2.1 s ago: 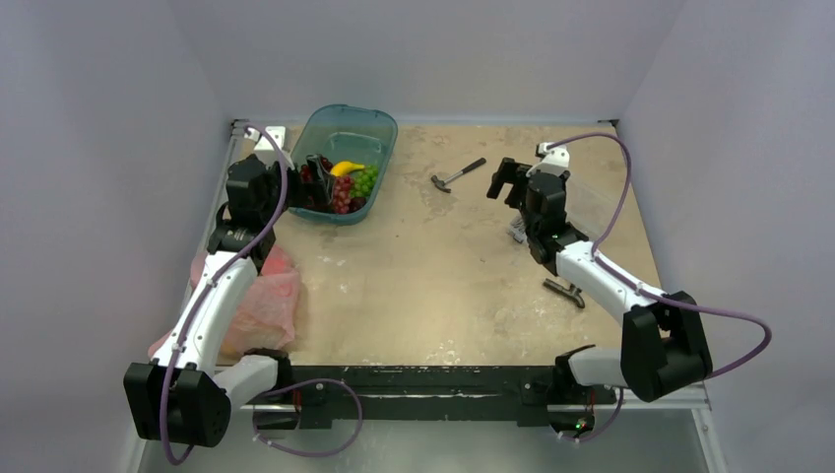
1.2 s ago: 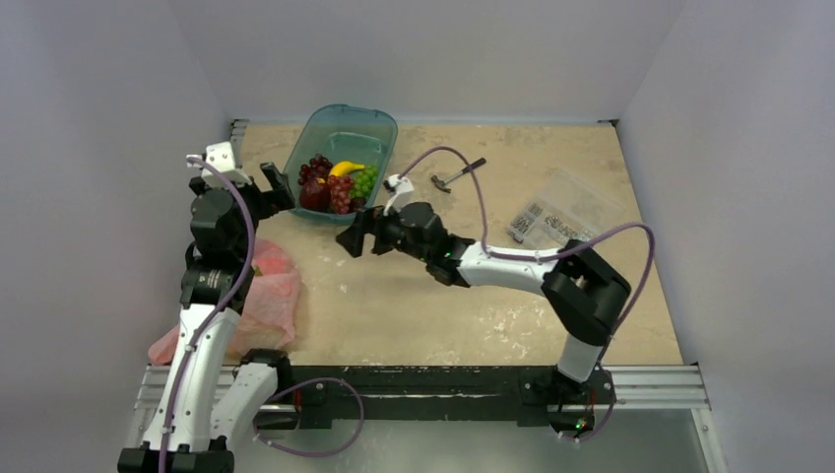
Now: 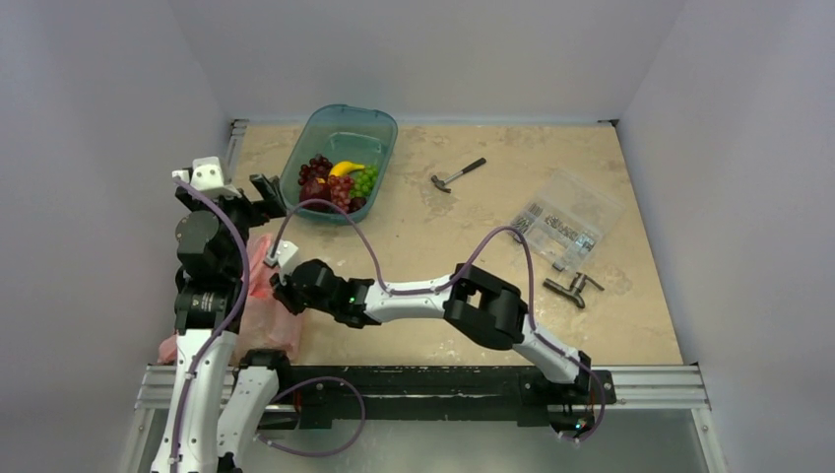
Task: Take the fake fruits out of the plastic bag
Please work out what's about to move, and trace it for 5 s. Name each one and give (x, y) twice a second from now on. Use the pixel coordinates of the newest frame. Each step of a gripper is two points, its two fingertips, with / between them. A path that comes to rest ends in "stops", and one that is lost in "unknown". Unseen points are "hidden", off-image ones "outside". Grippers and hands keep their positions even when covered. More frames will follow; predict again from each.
pink plastic bag: (248, 308) (306, 297) (375, 279) (377, 281) (371, 283) (363, 285) (355, 290) (357, 295) (357, 299) (353, 301) (356, 293)
robot's left gripper: (227, 184)/(275, 177) (266, 183)/(306, 182) (320, 195)/(350, 195) (347, 228)/(373, 233) (352, 235)/(365, 239) (347, 231)/(348, 232) (318, 219)/(319, 219) (324, 216)/(325, 216) (322, 213)/(332, 215) (282, 228)/(324, 234) (325, 302)/(349, 294)
robot's right gripper: (275, 293)/(278, 290) (328, 270)/(330, 269) (403, 257)/(404, 256) (403, 249)/(422, 239) (366, 278)/(388, 261) (343, 304)/(345, 301) (358, 352)/(360, 349) (337, 310)/(364, 281) (326, 276)/(343, 266) (327, 273)/(330, 272) (321, 264)/(323, 264)

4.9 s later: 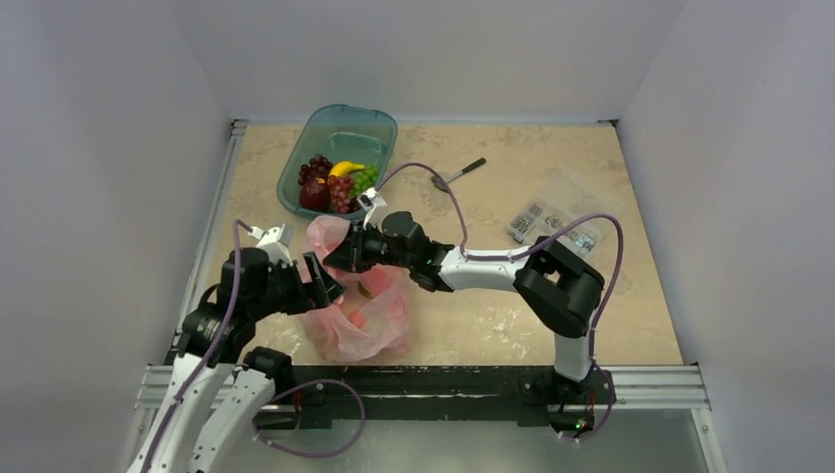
pink plastic bag: (356, 295) (354, 286) (346, 281) (341, 281) (337, 279) (339, 278) (344, 279) (356, 284) (357, 290) stops
robot's left gripper: (316, 292)/(344, 287) (326, 316)/(337, 312) (306, 326)/(325, 320) (259, 248)/(305, 247) (252, 213)/(275, 212) (276, 219)/(277, 219) (268, 218)/(269, 217) (253, 222)/(255, 221) (254, 221)/(256, 221) stops
robot's right gripper: (323, 262)/(325, 262) (300, 225)/(302, 226) (293, 202)/(296, 204) (328, 219)/(351, 207) (314, 339)/(339, 297) (294, 326)/(319, 287) (294, 301)/(296, 297) (362, 293)/(364, 291) (357, 310)/(377, 296) (313, 311)/(338, 272) (301, 292)/(310, 276)

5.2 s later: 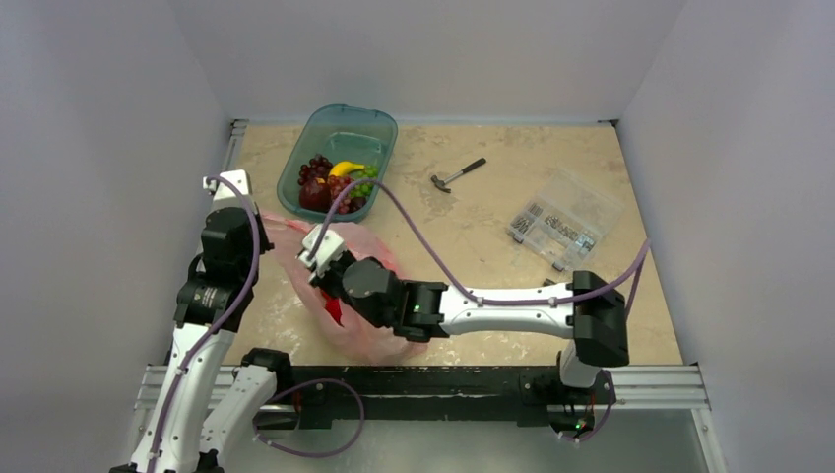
pink plastic bag: (355, 290) (336, 277) (326, 270) (326, 272) (323, 273) (320, 274) (312, 259) (307, 251) (310, 261) (311, 266) (312, 270)
dark round fruit: hidden hidden (296, 254) (296, 255) (296, 255) (296, 255) (283, 252) (271, 255) (273, 264) stops
dark green avocado: hidden hidden (325, 261) (326, 261) (326, 261) (326, 262) (325, 263) (308, 261) hidden hidden (304, 271)
red round fruit: hidden hidden (320, 284) (316, 290) (316, 290) (315, 291) (307, 277) (304, 272) (307, 285) (305, 290) (305, 294)
robot's left gripper: (250, 222)/(251, 221) (205, 230)/(206, 230) (224, 230)/(225, 229) (205, 273)/(249, 253) (260, 320)/(286, 289) (278, 309)/(297, 275) (282, 274)/(283, 273) (287, 274)/(288, 274) (291, 292)/(302, 279) (251, 299)/(279, 281) (210, 272)/(258, 260)
robot's right gripper: (311, 254)/(313, 252) (352, 185)/(354, 184) (393, 255)/(399, 252) (364, 246)/(403, 222) (333, 233)/(370, 198) (334, 269)/(363, 234) (359, 240)/(361, 239) (345, 208)/(369, 190) (314, 266)/(344, 233) (302, 278)/(319, 258) (320, 317)/(330, 305)

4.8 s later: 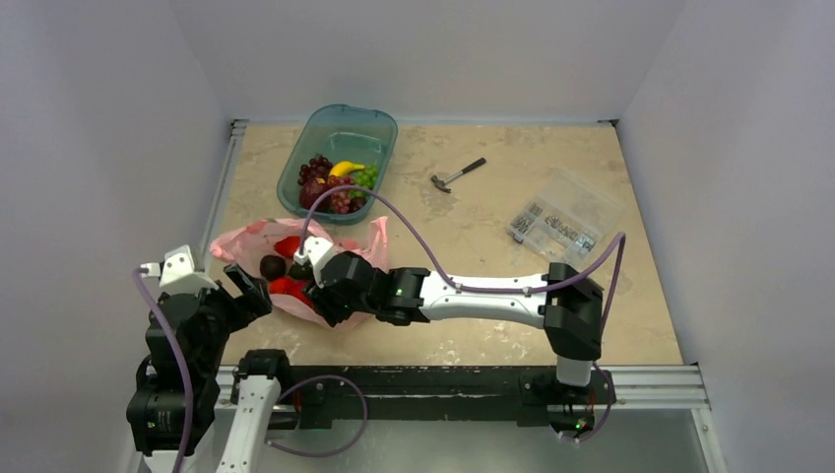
yellow mango: hidden hidden (334, 311) hidden hidden (291, 267) (289, 258) (314, 171) (337, 127) (356, 135) (355, 139)
robot's left gripper: (224, 293)/(263, 278) (226, 258)/(251, 251) (227, 266)/(232, 265) (228, 267)/(232, 266) (230, 266)/(235, 265) stops
robot's right gripper: (316, 308)/(327, 295) (315, 309)/(330, 294) (300, 294)/(321, 279) (313, 304)/(340, 282) (317, 306)/(335, 291) (293, 286)/(313, 268) (285, 283)/(303, 263) (317, 171)/(342, 158) (327, 138)/(349, 130) (350, 152)/(369, 146) (342, 144)/(377, 132)

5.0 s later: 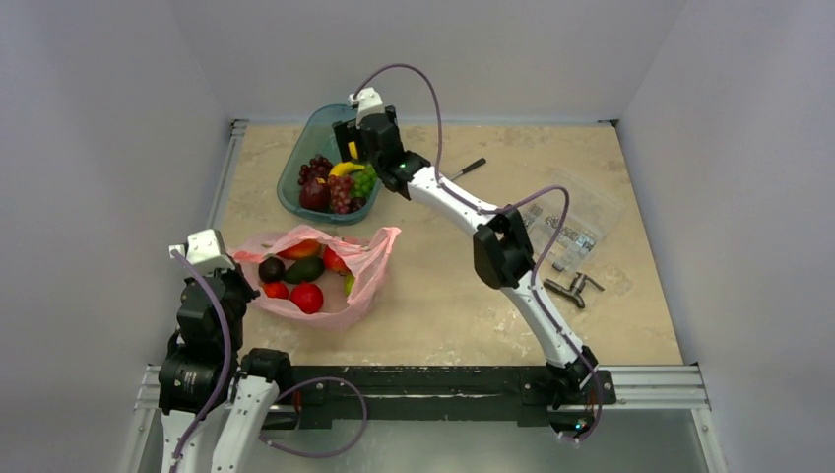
green pear: (351, 284) (351, 284) (351, 284) hidden hidden hidden hidden (309, 255) (297, 257) (297, 212) (308, 126)
dark round fruit: (271, 269) (271, 269) (271, 269) (271, 269) (274, 270) (275, 270) (283, 270) (289, 269) (288, 272) (284, 273) (278, 274)
red round fruit: (307, 298) (307, 298) (307, 298) (308, 293) (314, 293) (317, 289) (325, 286) (331, 284) (328, 286) (321, 294) (308, 307)
robot's left gripper: (235, 262)/(236, 262) (236, 262)/(237, 262) (235, 263)/(236, 262) (235, 263)/(236, 262) (236, 262)/(237, 262) (237, 263)/(238, 262) (237, 262)/(239, 262) (237, 262)/(239, 262) (231, 263)/(233, 263) (224, 266)/(226, 266) (201, 276)/(202, 275)
robot's right gripper: (344, 141)/(379, 129) (360, 137)/(401, 122) (302, 261)/(313, 249) (328, 277)/(333, 270) (353, 282)/(371, 261) (347, 280)/(367, 261) (332, 281)/(353, 261) (310, 265)/(334, 245) (294, 272)/(312, 252) (281, 204)/(303, 187) (294, 129)/(322, 120)

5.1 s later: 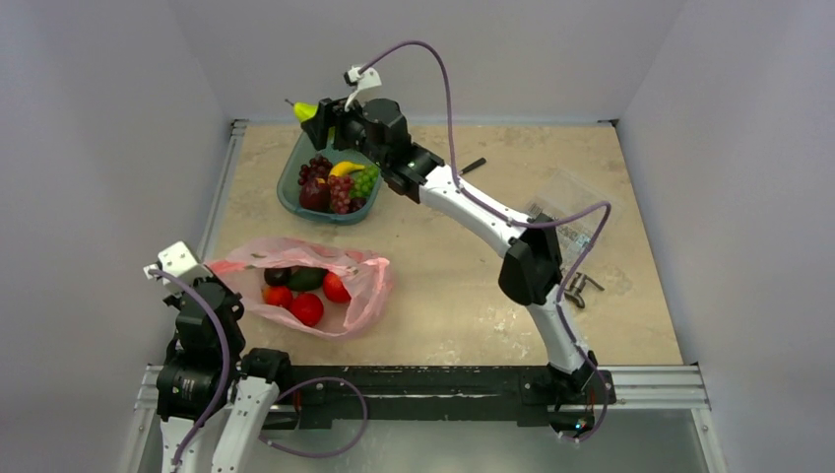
green pear: (309, 114) (335, 130) (353, 149) (361, 153) stops
red round fruit: (307, 308) (308, 304) (308, 301) (308, 301) (309, 301) (309, 302) (309, 301) (307, 304) (311, 300) (323, 302) (324, 302)
robot's left gripper: (203, 275)/(205, 274) (238, 261)/(239, 261) stops
robot's right gripper: (305, 125)/(332, 117) (338, 160)/(361, 153) (337, 153)/(371, 142) (359, 146)/(397, 135) (319, 224)/(351, 195) (285, 286)/(296, 270) (305, 282)/(317, 270) (286, 301)/(308, 271) (288, 291)/(304, 268) (302, 279)/(303, 278) (304, 261)/(305, 260)

